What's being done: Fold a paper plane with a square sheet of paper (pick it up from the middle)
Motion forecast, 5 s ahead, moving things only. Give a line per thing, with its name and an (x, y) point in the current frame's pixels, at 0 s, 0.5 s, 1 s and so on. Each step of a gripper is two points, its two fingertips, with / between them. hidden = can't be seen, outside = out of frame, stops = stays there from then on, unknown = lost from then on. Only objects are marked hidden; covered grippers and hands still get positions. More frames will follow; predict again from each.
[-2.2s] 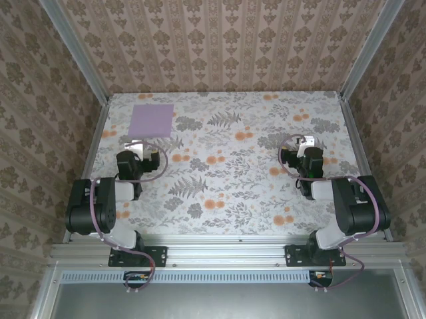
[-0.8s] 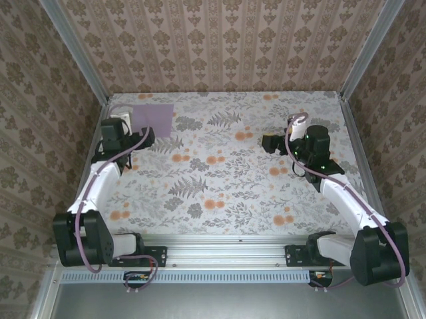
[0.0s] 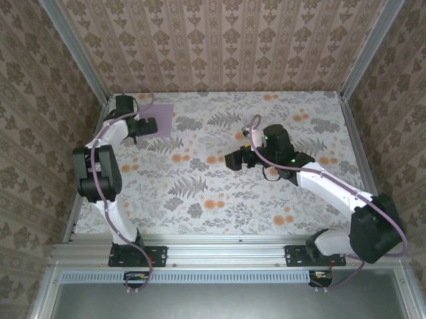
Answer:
purple square paper sheet: (151, 121) (151, 121) (151, 121) (153, 126) (156, 135) (159, 144) (160, 146) (160, 146) (160, 146) (181, 155) (200, 163)
robot's left gripper: (131, 133)/(152, 128) (136, 123)/(156, 120) (142, 128)/(162, 125) (143, 132)/(163, 129) (147, 144)/(167, 141) (159, 161)/(180, 157) (168, 164)/(189, 159) (152, 148)/(172, 140) (153, 150)/(173, 144) (170, 158)/(191, 154) (198, 168)/(219, 165)
robot's right gripper: (224, 158)/(240, 149) (209, 153)/(226, 147) (208, 152)/(224, 146) (208, 152)/(225, 146) (213, 151)/(230, 145) (222, 156)/(239, 149) (228, 162)/(245, 156) (228, 162)/(245, 156) (226, 163)/(243, 158) (226, 163)/(243, 158) (232, 167)/(250, 163)

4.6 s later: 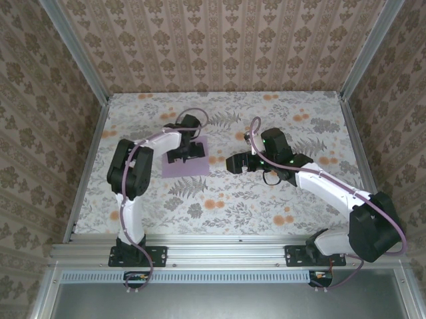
purple square paper sheet: (185, 157) (204, 164) (222, 172) (224, 169) (227, 167) stops
robot's left gripper: (176, 160)/(197, 156) (201, 170)/(222, 166) (212, 174)/(234, 169) (214, 171)/(235, 165) (217, 169)/(236, 160) (215, 168)/(235, 160) (196, 149)/(219, 148) (182, 159)/(203, 162) (178, 166)/(198, 169) stops
robot's right gripper: (226, 163)/(243, 158) (235, 168)/(253, 165) (243, 171)/(261, 169) (244, 174)/(263, 171) (247, 172)/(265, 171) (246, 175)/(263, 173) (238, 173)/(257, 171) (224, 166)/(246, 163) (219, 165)/(241, 162) (217, 167)/(238, 163) (219, 167)/(238, 164)

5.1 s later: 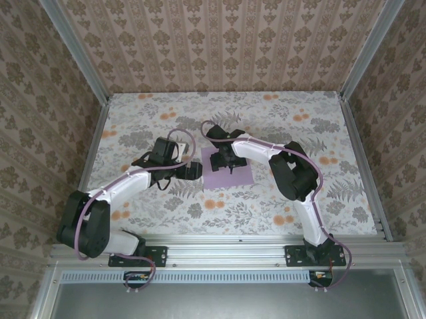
purple square paper sheet: (227, 166) (224, 167) (222, 167) (213, 159) (211, 159) (218, 167) (221, 168) (222, 169) (224, 169) (226, 170) (228, 170)
robot's left gripper: (179, 168)/(199, 170) (180, 171)/(199, 173) (179, 171)/(199, 173) (169, 167)/(188, 165) (174, 164)/(192, 160) (195, 167)/(206, 163) (211, 170)/(216, 169) (215, 175)/(218, 174) (217, 174)/(220, 173) (219, 174)/(221, 173) (221, 170)/(224, 169)
robot's right gripper: (218, 167)/(237, 164) (218, 167)/(233, 165) (221, 166)/(228, 165) (211, 157)/(215, 157) (214, 161)/(217, 162) (221, 167)/(224, 169) (224, 168)/(227, 170) (224, 168)/(229, 171) (228, 168)/(237, 170) (231, 169)/(238, 170) (234, 171)/(239, 171)

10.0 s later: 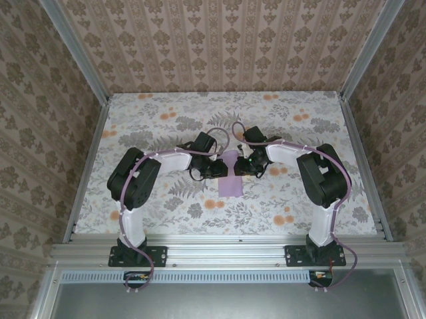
robot's right gripper: (236, 175)/(241, 175) (235, 175)/(241, 175) (237, 170)/(243, 171) (233, 177)/(235, 177) (235, 180)/(237, 180) (233, 180)/(234, 180) (234, 189)/(235, 190) (238, 195)/(238, 195) (235, 188)/(236, 188) (234, 181)/(235, 181) (238, 186)/(239, 186)

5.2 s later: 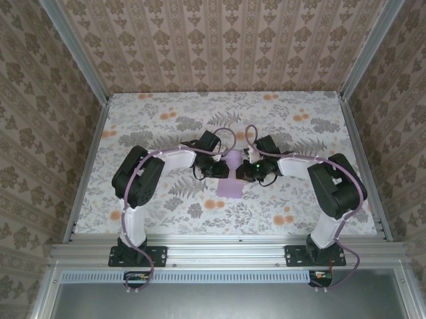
robot's right gripper: (235, 177)/(236, 178) (236, 172)/(237, 172) (243, 169)/(244, 169) (234, 166)/(235, 167) (240, 162)/(240, 163) (239, 160)/(239, 160) (235, 159)/(235, 159) (242, 155)/(242, 155) (244, 153)/(245, 153) (241, 165)/(242, 165) (238, 182)/(239, 182)

